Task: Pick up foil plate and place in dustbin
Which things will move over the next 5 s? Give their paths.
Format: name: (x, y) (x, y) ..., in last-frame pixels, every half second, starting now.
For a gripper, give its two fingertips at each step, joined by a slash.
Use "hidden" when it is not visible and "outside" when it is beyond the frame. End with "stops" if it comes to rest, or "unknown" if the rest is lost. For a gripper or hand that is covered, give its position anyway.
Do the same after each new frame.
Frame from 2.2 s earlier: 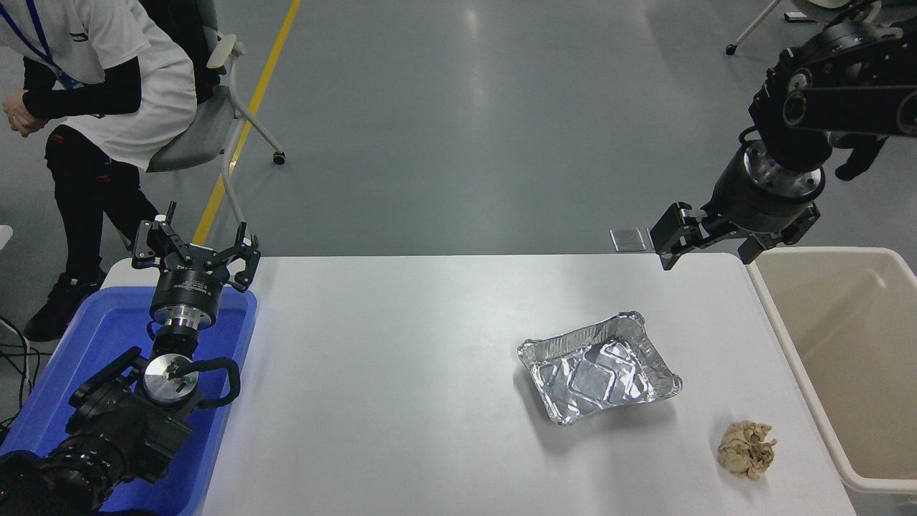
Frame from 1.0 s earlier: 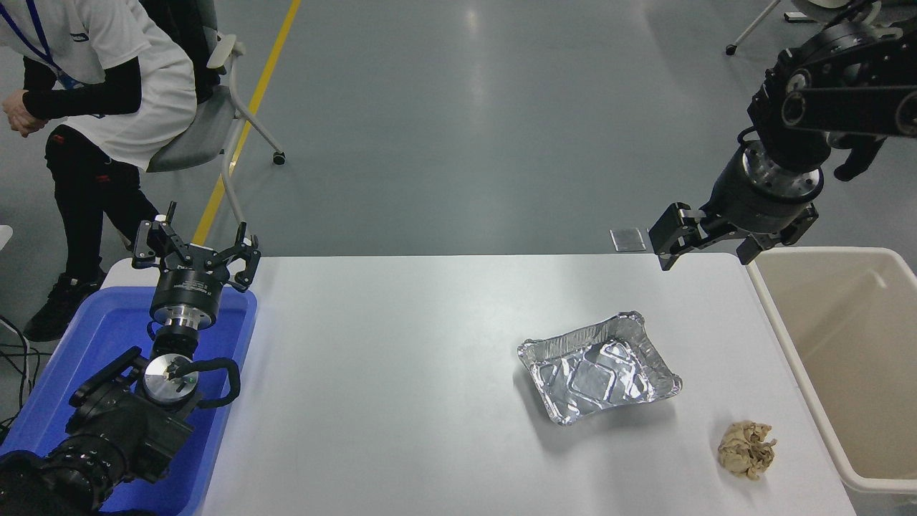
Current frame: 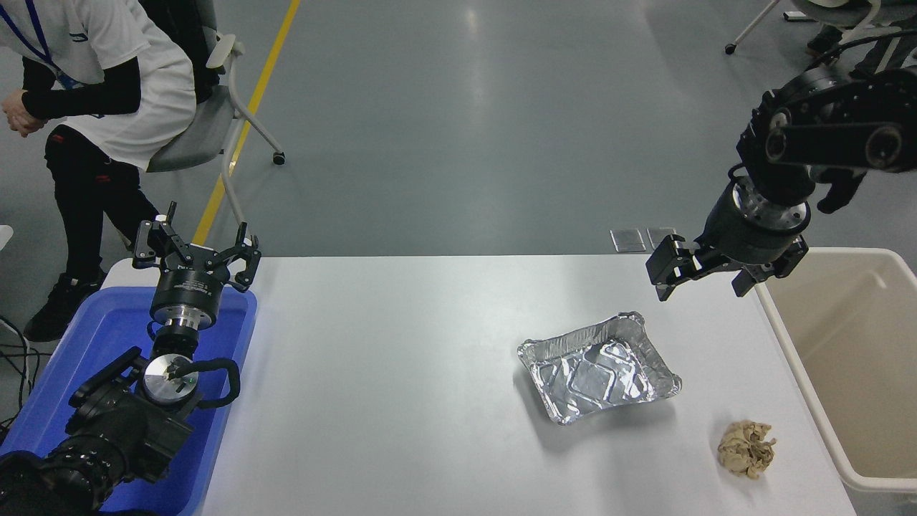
aluminium foil tray: (599, 368) (599, 368) (599, 368) (599, 368) (599, 368) (599, 368) (594, 361) (589, 354) (595, 348) (615, 333) (639, 296)
robot's right gripper: (666, 294)/(737, 292) (670, 330)/(739, 330) (642, 329)/(702, 330) (643, 340)/(698, 334) (633, 348)/(686, 346) (632, 356)/(682, 357) (650, 356)/(650, 356) (644, 360)/(644, 360) (655, 353)/(655, 353) (680, 333)/(680, 333) (714, 280)/(714, 280)

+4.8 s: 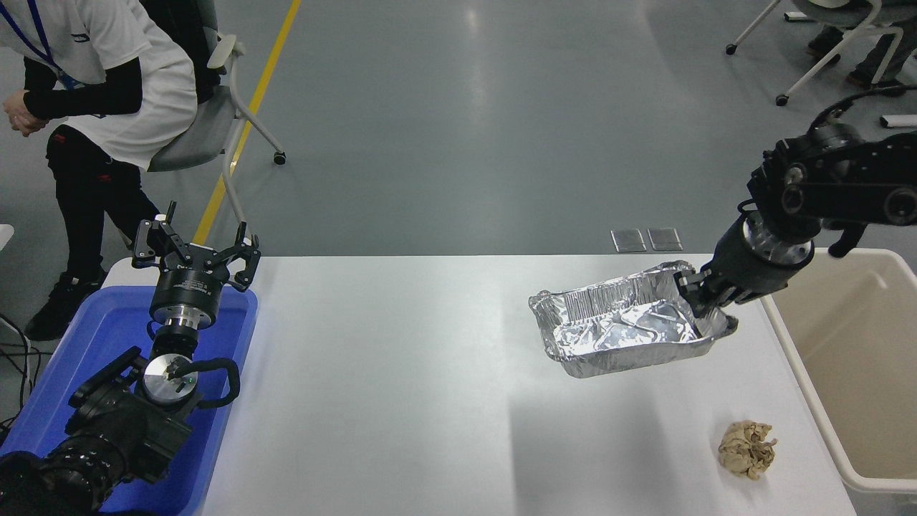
aluminium foil tray: (630, 320) (651, 264) (678, 236) (751, 236) (850, 248) (899, 259) (913, 259) (914, 284) (914, 315) (907, 334) (906, 340)
robot's right gripper: (700, 310)/(700, 310) (729, 251)/(729, 251) (757, 219)/(757, 219) (822, 223)/(822, 223) outside outside outside outside outside outside outside

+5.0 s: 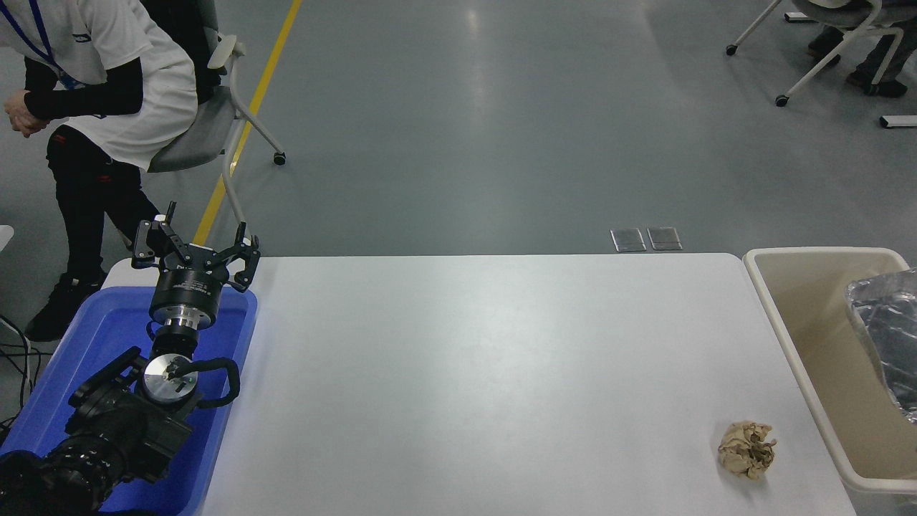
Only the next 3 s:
robot's right gripper: outside outside outside outside (904, 324)/outside (858, 332)/outside (818, 287)/(900, 307)

